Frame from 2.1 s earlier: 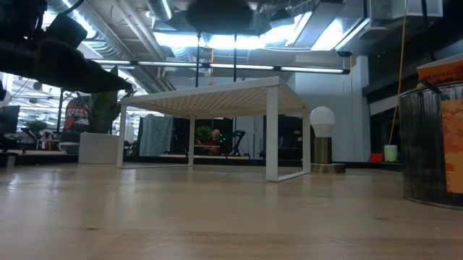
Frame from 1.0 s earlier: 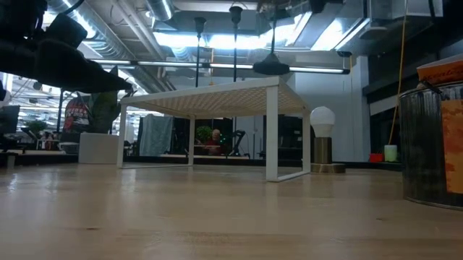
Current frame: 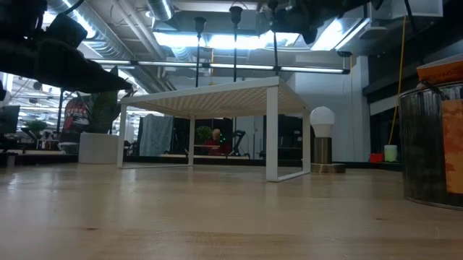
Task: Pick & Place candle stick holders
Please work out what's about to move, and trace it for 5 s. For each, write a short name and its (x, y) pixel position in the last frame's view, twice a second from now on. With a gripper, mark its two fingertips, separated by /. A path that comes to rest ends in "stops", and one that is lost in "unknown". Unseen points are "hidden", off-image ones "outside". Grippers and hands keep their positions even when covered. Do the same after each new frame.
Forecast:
robot's right gripper: (268, 16)/(268, 16) (267, 18)/(267, 18) (265, 20)/(266, 22) (265, 19)/(266, 23) (264, 13)/(267, 24) (275, 11)/(276, 22) (284, 14)/(284, 25) (289, 20)/(290, 31) (302, 21)/(303, 33) (312, 15)/(312, 28) (317, 9)/(316, 23)

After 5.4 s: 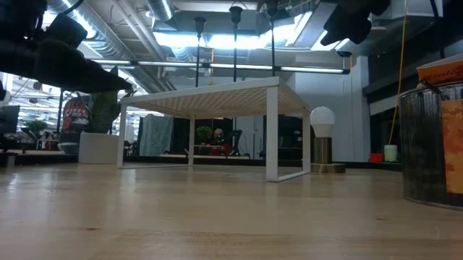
robot's right gripper: (320, 9)/(318, 24) (319, 17)/(315, 33) (306, 24)/(303, 36) (303, 38)/(302, 38) (310, 63)/(310, 63) (324, 39)/(323, 41) (373, 22)/(346, 52) (413, 13)/(359, 65) (426, 17)/(361, 71) (434, 15)/(360, 75) outside/(367, 63)

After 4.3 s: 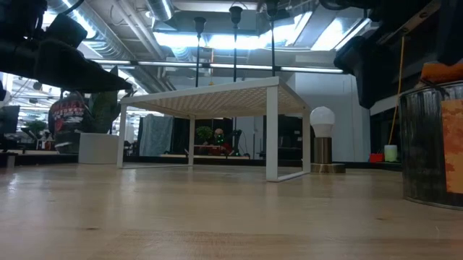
metal can with orange label: (449, 141) (447, 142) (446, 142) (445, 142) (443, 142) (440, 142) (435, 142) (435, 142) (433, 141) (432, 141) (425, 116)
robot's right gripper: (431, 13)/(359, 73) (461, 22)/(377, 80) outside/(391, 62) outside/(399, 70) outside/(389, 65) outside/(397, 73) outside/(394, 90) outside/(395, 107) outside/(390, 122) (456, 113)/(392, 122) (447, 92)/(386, 107)

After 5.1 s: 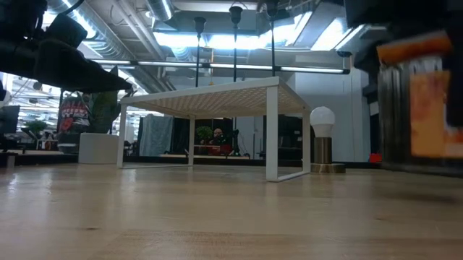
metal can with orange label: (423, 110) (382, 42) (335, 17) (294, 7) (269, 11) (263, 29) (263, 45) (262, 49) (261, 50) stops
robot's right gripper: (440, 80)/(383, 96) (378, 11)/(332, 35) outside/(298, 8) outside outside (249, 5)/(247, 28) (249, 33)/(250, 50) (247, 38)/(251, 56) (246, 37)/(251, 56) (246, 35)/(250, 56) (245, 33)/(249, 56)

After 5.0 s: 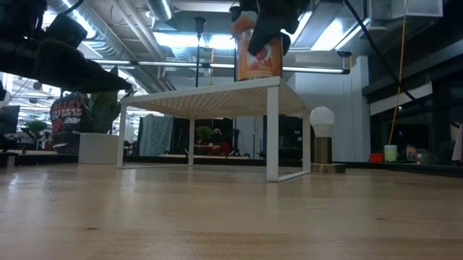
robot's right gripper: (245, 33)/(249, 56) (243, 20)/(246, 45) outside/(252, 22) outside outside/(305, 3) (309, 23)/(312, 46) (292, 16)/(295, 33) (292, 25)/(299, 34) (294, 25)/(297, 33) (283, 37)/(288, 45) (266, 39)/(270, 49)

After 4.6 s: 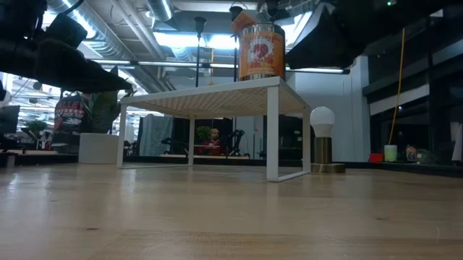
metal can with orange label: (262, 51) (248, 53) (235, 55) (229, 56) (208, 60) (194, 62) (189, 63) (185, 65) (174, 69) (169, 71) (169, 71)
robot's right gripper: (280, 39)/(285, 48) (262, 41)/(266, 51) (245, 48)/(251, 57) (245, 36)/(251, 47) (220, 51)/(230, 59) (197, 62)/(208, 67) (190, 40)/(201, 47) (187, 39)/(197, 48) (172, 51)/(182, 59) (162, 48)/(172, 54) (164, 12)/(176, 20)

